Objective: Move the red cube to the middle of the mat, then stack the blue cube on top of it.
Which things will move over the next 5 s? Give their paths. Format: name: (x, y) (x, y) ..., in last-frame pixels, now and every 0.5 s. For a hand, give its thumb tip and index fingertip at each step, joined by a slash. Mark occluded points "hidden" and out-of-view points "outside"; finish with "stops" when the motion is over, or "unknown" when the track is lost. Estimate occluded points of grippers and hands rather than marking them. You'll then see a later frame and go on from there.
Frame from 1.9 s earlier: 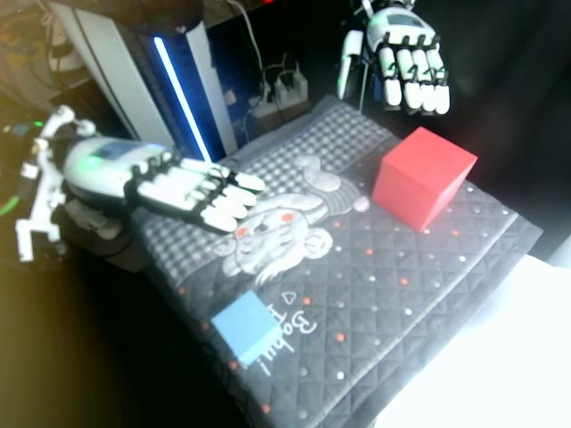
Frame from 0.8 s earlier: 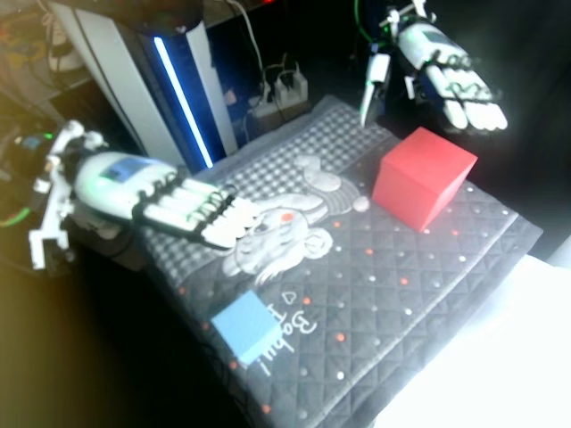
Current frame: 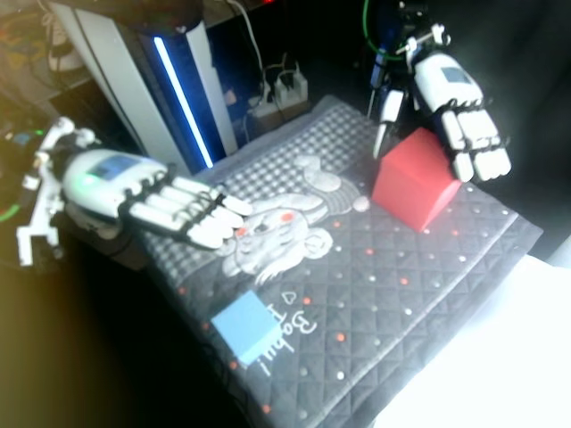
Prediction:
red cube: (423, 177) (423, 177) (414, 175) (403, 163) (384, 158) (348, 170) (321, 187) (312, 197) (308, 200) stops
left robot hand: (196, 198)/(250, 209) (196, 198)/(249, 208) (191, 200)/(244, 212) (175, 202)/(227, 219) (166, 203)/(217, 224) (166, 204)/(218, 225) (167, 204)/(219, 226) (167, 204)/(219, 226) (167, 205)/(220, 227) (172, 208)/(225, 230) (177, 212)/(230, 234)
right robot hand: (376, 156)/(465, 178) (381, 161)/(460, 190) (373, 160)/(444, 193) (360, 138)/(425, 168) (339, 123)/(392, 153) (309, 131)/(338, 170) (288, 149)/(299, 196) (278, 157)/(290, 205) (275, 153)/(298, 199) (308, 126)/(355, 141) (341, 100)/(412, 83)

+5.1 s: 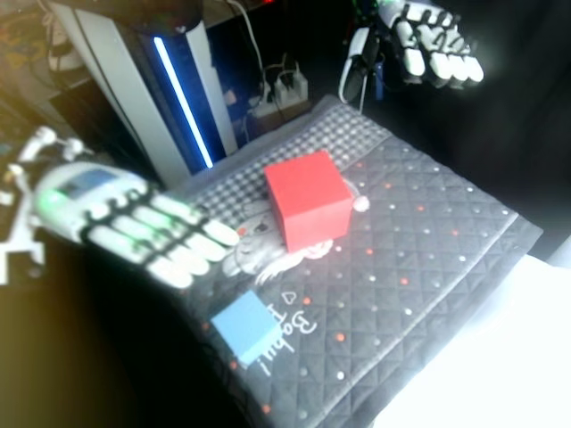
blue cube: (247, 327) (247, 327) (247, 327) (247, 327) (247, 327) (247, 315) (260, 260) (277, 220) (295, 183) (308, 163) (316, 166)
left robot hand: (182, 216)/(236, 240) (217, 249)/(274, 277) (230, 272)/(284, 315) (241, 280)/(303, 342) (237, 294)/(295, 350) (233, 289)/(282, 326) (240, 238)/(298, 245) (250, 208)/(314, 209) (262, 184)/(330, 184) (273, 168)/(346, 165) (283, 165)/(362, 154)
right robot hand: (342, 99)/(416, 74) (359, 95)/(448, 59) (363, 95)/(452, 55) (365, 95)/(456, 54) (367, 94)/(459, 53) (368, 94)/(458, 54) (365, 97)/(458, 59) (366, 100)/(458, 64) (368, 102)/(459, 69) (369, 104)/(461, 72) (371, 104)/(464, 75)

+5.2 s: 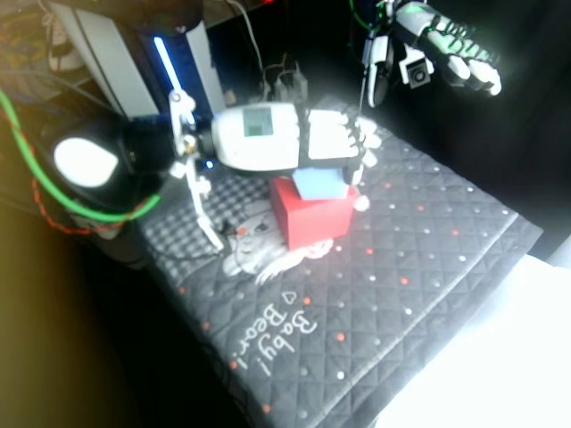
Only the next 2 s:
left robot hand: (287, 164)/(368, 150) (277, 166)/(366, 147) (254, 160)/(340, 127) (232, 154)/(314, 106) (219, 150)/(299, 94)

